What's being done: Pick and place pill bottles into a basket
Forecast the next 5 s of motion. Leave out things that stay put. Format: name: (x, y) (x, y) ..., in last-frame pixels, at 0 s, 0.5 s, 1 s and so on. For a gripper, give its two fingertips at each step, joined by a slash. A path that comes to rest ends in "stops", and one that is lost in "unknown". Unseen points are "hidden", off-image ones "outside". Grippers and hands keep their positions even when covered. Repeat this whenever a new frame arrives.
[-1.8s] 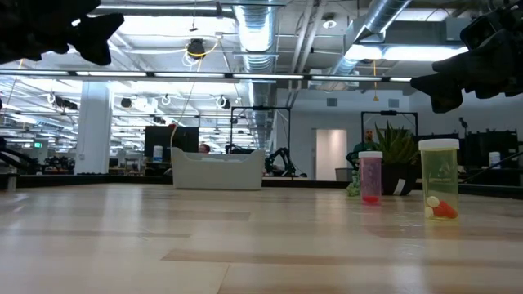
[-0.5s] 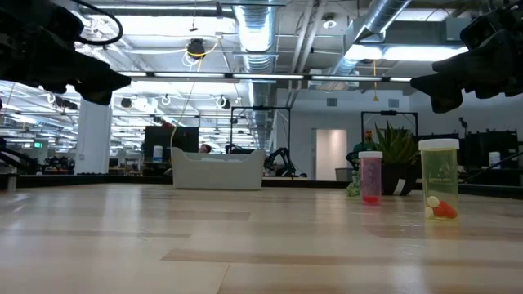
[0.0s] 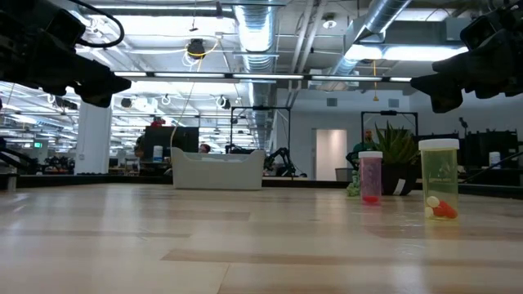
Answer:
pink pill bottle: (370, 178) (370, 178) (370, 178) (370, 178) (370, 178) (370, 178) (370, 178) (370, 178) (370, 178) (367, 177) (334, 147)
robot's left gripper: (129, 85)/(111, 75) (131, 84)/(113, 76) (126, 38)/(105, 27) (126, 60)/(105, 49) (125, 65)/(104, 54) stops
robot's right gripper: (432, 69)/(411, 83) (431, 79)/(411, 73) (430, 48)/(409, 63) (427, 17)/(408, 39) (395, 21)/(387, 37) (363, 68)/(357, 79) (375, 85)/(362, 96) (385, 151)/(371, 152) (380, 169)/(364, 170) (365, 167)/(357, 167) (328, 140)/(324, 141)

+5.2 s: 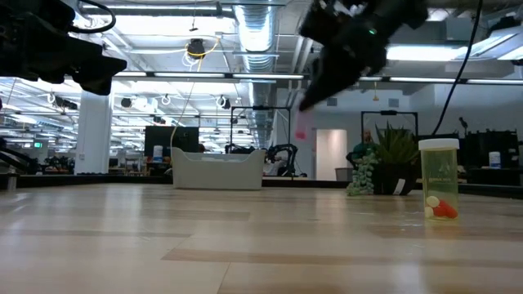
pink pill bottle: (303, 119) (268, 84) (249, 128) (247, 136) (244, 144) (241, 152) hidden hidden hidden hidden hidden
robot's right gripper: (297, 108)/(294, 108) (264, 75)/(266, 76) (243, 121)/(245, 122) (236, 147)/(238, 147) (232, 144)/(235, 145) (234, 145)/(238, 146) (233, 149)/(237, 150) (233, 154)/(237, 154) (233, 154)/(238, 154) (226, 125)/(230, 125) (296, 103)/(292, 108)

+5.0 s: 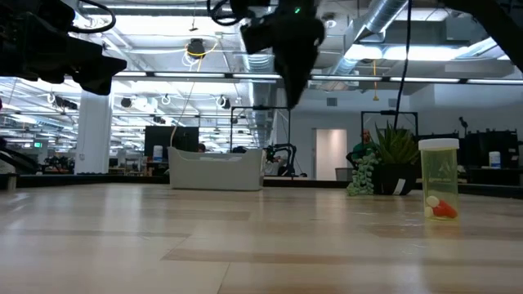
yellow pill bottle with orange pills: (440, 180) (440, 180) (428, 187) (414, 197) (406, 205) (407, 207) (405, 207) (404, 207) (358, 201) stops
robot's right gripper: (296, 103)/(292, 108) (338, 69)/(328, 81) (420, 67)/(405, 83) (482, 143)/(453, 141) (456, 164)/(436, 155) (367, 135)/(396, 148) (287, 122)/(355, 142) (350, 171)/(422, 177) (333, 202)/(406, 219) (373, 159)/(424, 162) (434, 156)/(416, 153)

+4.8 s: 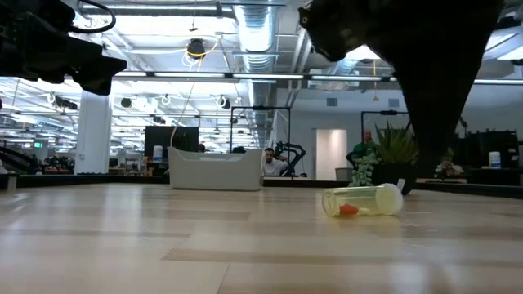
yellow pill bottle with orange pills: (362, 201) (362, 201) (362, 201) (362, 201) (363, 201) (340, 178) (285, 127) (259, 99) (258, 103) (261, 114) (257, 120)
robot's right gripper: (431, 154)/(432, 153) (428, 156)/(400, 153) (393, 162)/(370, 159) (373, 182)/(354, 177) (381, 217)/(361, 208) (357, 209)/(351, 205) (276, 128)/(275, 127) (249, 99)/(250, 97) (263, 104)/(260, 99) (270, 118)/(264, 113) (261, 134)/(255, 129)

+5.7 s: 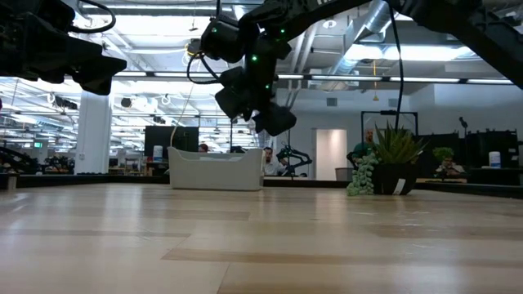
robot's right gripper: (257, 131)/(247, 120) (259, 126)/(250, 114) (276, 90)/(279, 85) (333, 36)/(342, 43) (436, 32)/(452, 43) outside outside outside outside outside (487, 167)/(492, 163)

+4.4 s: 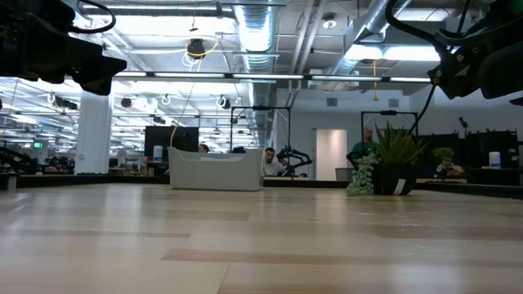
pale yellow pill bottle: hidden (521, 188) (411, 155) (299, 122) (259, 133) (252, 152) (256, 153) hidden hidden hidden hidden
robot's right gripper: outside outside (351, 135)/(359, 136) (259, 103)/(266, 108) (253, 127)/(259, 130) (246, 147)/(253, 149) (250, 147)/(257, 149) (247, 147)/(258, 149) (242, 113)/(252, 116) (277, 31)/(280, 38) outside

